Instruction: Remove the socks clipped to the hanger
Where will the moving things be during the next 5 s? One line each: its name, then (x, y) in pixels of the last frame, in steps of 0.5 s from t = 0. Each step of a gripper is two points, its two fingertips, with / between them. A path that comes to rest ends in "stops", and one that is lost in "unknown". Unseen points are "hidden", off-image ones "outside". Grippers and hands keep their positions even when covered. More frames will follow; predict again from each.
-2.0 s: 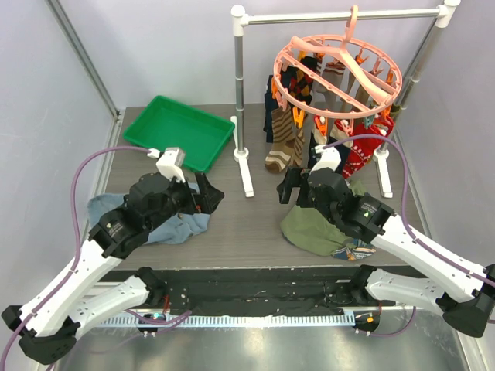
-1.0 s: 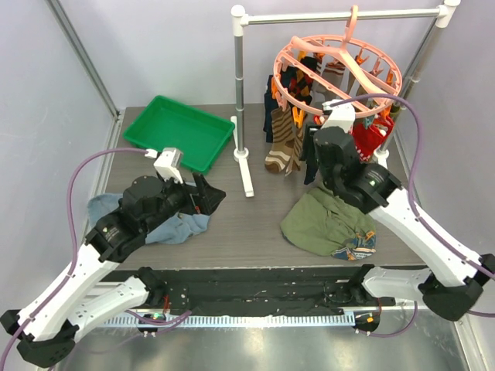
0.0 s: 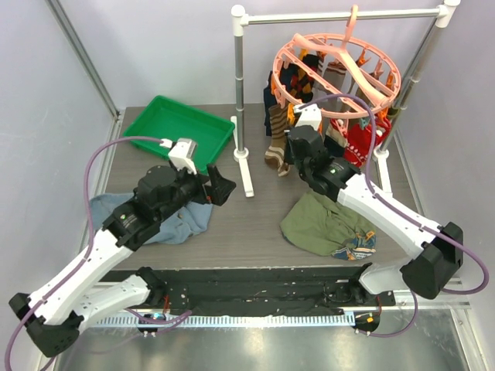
brown striped sock: (288, 150) (285, 160) (282, 159) (288, 165) (297, 164) (302, 166) (304, 166) (306, 166) (307, 168) (310, 172) (312, 182)
brown striped sock: (277, 138) (274, 135) (278, 139) (283, 147) (299, 145) (296, 150) stops
navy sock: (269, 112) (269, 111) (269, 115) (271, 126) (282, 133) (285, 137) (284, 136) (283, 136) (283, 136) (287, 135) hidden
navy sock: (271, 97) (272, 95) (272, 98) (270, 112) (273, 121) (273, 126) hidden hidden hidden (275, 124) hidden
robot's left gripper: (208, 177)/(234, 183) (243, 164)/(267, 170) (260, 151)/(283, 159) (278, 113)/(301, 118) (289, 119)/(312, 125) (282, 114)/(307, 122) (300, 112)/(324, 122) (315, 121)/(337, 130) (321, 120)/(334, 125) (327, 122)/(329, 123) (310, 129)/(333, 139)
robot's right gripper: (290, 144)/(290, 144) (297, 140)/(297, 140) (293, 151)/(294, 151) (297, 155)/(297, 155) (299, 154)/(299, 154) (305, 155)/(306, 155) (310, 160)/(310, 160) (311, 160)/(311, 160) (311, 161)/(311, 161) (315, 169)/(315, 169) (315, 177)/(316, 177)

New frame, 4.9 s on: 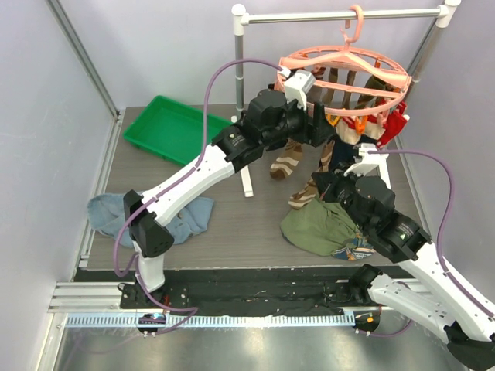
brown striped sock: (315, 179) (305, 193) (299, 186) (283, 179) (229, 154) (200, 134) hidden hidden hidden hidden (168, 138)
brown striped sock: (292, 151) (312, 155) (318, 155) (318, 155) (309, 159) (306, 159) (303, 157) (299, 155) (294, 154) (287, 155) (285, 152)
navy sock: hidden (292, 138) (298, 141) (296, 142) (294, 140) (292, 139) (289, 137) (286, 135) (283, 133) (280, 131) (278, 127)
navy sock: hidden (278, 126) (283, 133) (282, 132) (280, 130) (278, 128) (277, 125) (275, 123) (273, 120) (271, 119) (271, 114)
robot's left gripper: (316, 122)/(336, 130) (284, 151)/(307, 165) (276, 183)/(293, 199) (283, 189)/(283, 189) (227, 152)/(227, 152) (184, 105)/(185, 105) (168, 121)/(190, 110) (185, 130)/(207, 121) (207, 154)/(229, 151) (216, 159)/(237, 158) (233, 160)/(255, 166)
robot's right gripper: (316, 174)/(316, 174) (313, 181)/(313, 181) (299, 172)/(299, 172) (295, 173)/(302, 175) (297, 184)/(319, 184) (302, 189)/(326, 188) (302, 187)/(327, 187) (286, 167)/(309, 169) (297, 150)/(304, 152) (287, 148)/(287, 148) (280, 151)/(280, 151)

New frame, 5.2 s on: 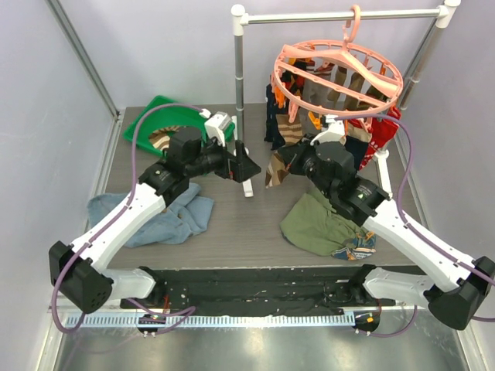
brown striped sock: (285, 151) (285, 152) (288, 161) (288, 162) (291, 162) (292, 162) (296, 162) (297, 163) (299, 165) stops
navy sock: (277, 126) (275, 124) (276, 124) (276, 126) (281, 131) (285, 135) (287, 137) stops
navy sock: (271, 113) (271, 111) (271, 111) (269, 115) (273, 122) (275, 126) (277, 129) stops
robot's left gripper: (239, 160)/(260, 168) (259, 150)/(278, 161) (263, 111)/(286, 118) (273, 109)/(293, 112) (281, 106)/(300, 110) (287, 107)/(307, 113) (297, 112)/(316, 120) (302, 113)/(321, 122) (302, 109)/(321, 119) (313, 118)/(332, 127) (312, 119)/(331, 127)
robot's right gripper: (282, 150)/(282, 150) (283, 150)/(283, 150) (288, 158)/(288, 158) (288, 162)/(288, 162) (288, 162)/(288, 162) (288, 162)/(288, 162) (290, 162)/(290, 162) (290, 162)/(290, 162) (293, 164)/(293, 164) (295, 168)/(295, 168) (295, 169)/(295, 169)

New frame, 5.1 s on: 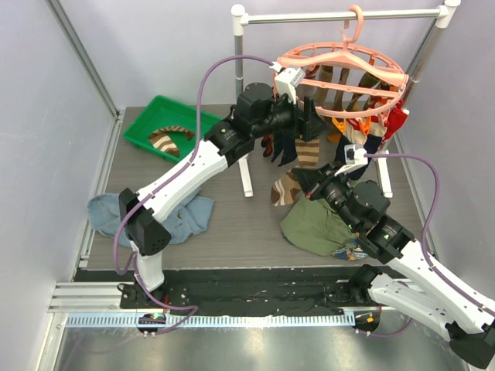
brown striped sock: (300, 169) (300, 170) (300, 173) (284, 197) (278, 198) (269, 193) (269, 190) (254, 177) (214, 150) (190, 127) (188, 143)
navy sock: (288, 140) (289, 137) (290, 137) (300, 144) (300, 144) (297, 144) stops
robot's left gripper: (313, 120)/(330, 127) (318, 121)/(323, 123) (319, 120)/(322, 121) (296, 136)/(318, 143) (255, 175)/(275, 189) (251, 184)/(271, 199) (261, 190)/(266, 193) (257, 184)/(258, 184) (210, 145)/(210, 145) (184, 117)/(184, 116) (166, 128)/(189, 117)
robot's right gripper: (295, 169)/(295, 169) (293, 173)/(293, 173) (295, 176)/(295, 176) (289, 184)/(289, 184) (283, 184)/(283, 184) (269, 179)/(269, 179) (267, 177)/(267, 177) (260, 179)/(263, 180) (266, 181)/(283, 183) (279, 184)/(300, 185) (289, 185)/(311, 186)

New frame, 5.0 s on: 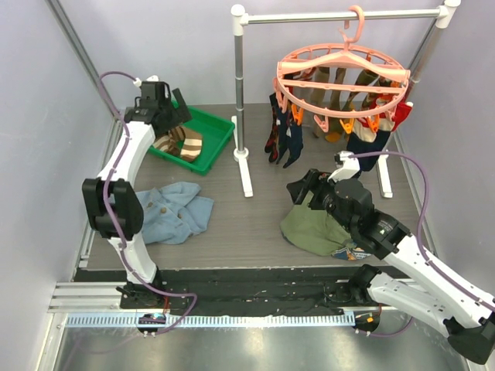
navy sock: (295, 141) (298, 144) (298, 144) (295, 143) (291, 145) (290, 149) (289, 151) (289, 152) (289, 156) (289, 175) (293, 180)
robot's left gripper: (166, 128)/(189, 117) (191, 145)/(218, 143) (193, 163)/(219, 164) (195, 162)/(221, 164) (222, 117)/(247, 119) (262, 101)/(286, 103) (282, 107)/(302, 110) (288, 109)/(302, 112) (299, 111)/(303, 112) (294, 110)/(308, 113) (262, 146)/(286, 155)
robot's right gripper: (289, 185)/(311, 186) (297, 176)/(320, 178) (284, 158)/(303, 160) (293, 156)/(293, 156) (287, 158)/(288, 158) (285, 163)/(285, 163) (285, 165)/(285, 165) (284, 166)/(285, 166) (285, 167)/(285, 167) (289, 174)/(290, 174) (295, 180)/(295, 180)

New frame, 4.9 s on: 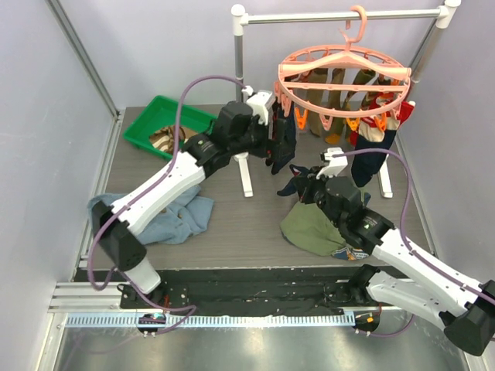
navy sock: (295, 179) (283, 185) (280, 176) (271, 177) (215, 139) (197, 126) (190, 128) stops
robot's left gripper: (267, 141)/(292, 149) (252, 171)/(273, 184) (263, 182)/(279, 193) (264, 182)/(265, 182) (205, 134)/(206, 134) (182, 119)/(183, 119) (169, 120)/(190, 107) (190, 141)/(214, 131) (201, 152)/(224, 146) (216, 126)/(242, 126) (251, 100)/(278, 102)
robot's right gripper: (296, 179)/(296, 179) (285, 184)/(286, 184) (279, 178)/(279, 178) (274, 179)/(287, 178) (276, 180)/(296, 180) (278, 180)/(299, 179) (278, 181)/(300, 180) (276, 166)/(299, 167) (280, 151)/(293, 151) (286, 148)/(287, 148) (288, 153)/(288, 153)

